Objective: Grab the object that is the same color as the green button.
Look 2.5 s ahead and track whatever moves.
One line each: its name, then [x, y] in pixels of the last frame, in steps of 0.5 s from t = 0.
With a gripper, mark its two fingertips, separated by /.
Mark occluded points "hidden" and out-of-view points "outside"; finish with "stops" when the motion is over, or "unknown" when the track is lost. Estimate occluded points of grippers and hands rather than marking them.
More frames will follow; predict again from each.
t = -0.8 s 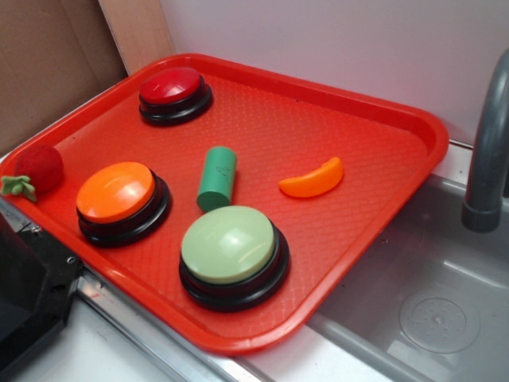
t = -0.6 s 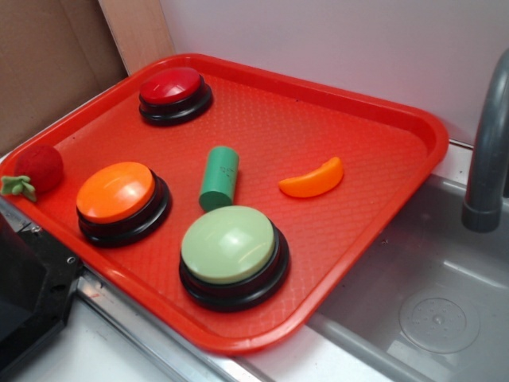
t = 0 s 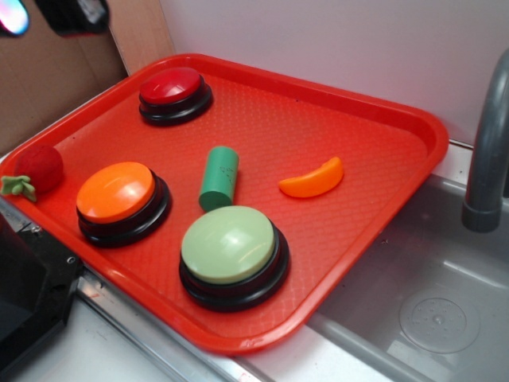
green cylinder: [219, 179] [219, 179] [219, 181] [217, 181] [213, 170] [210, 98]
robot's right gripper: [23, 28]/[84, 24] [141, 109]/[205, 100] [201, 164]/[258, 161] [210, 172]/[263, 170] [208, 169]/[247, 167] [215, 98]/[257, 88]

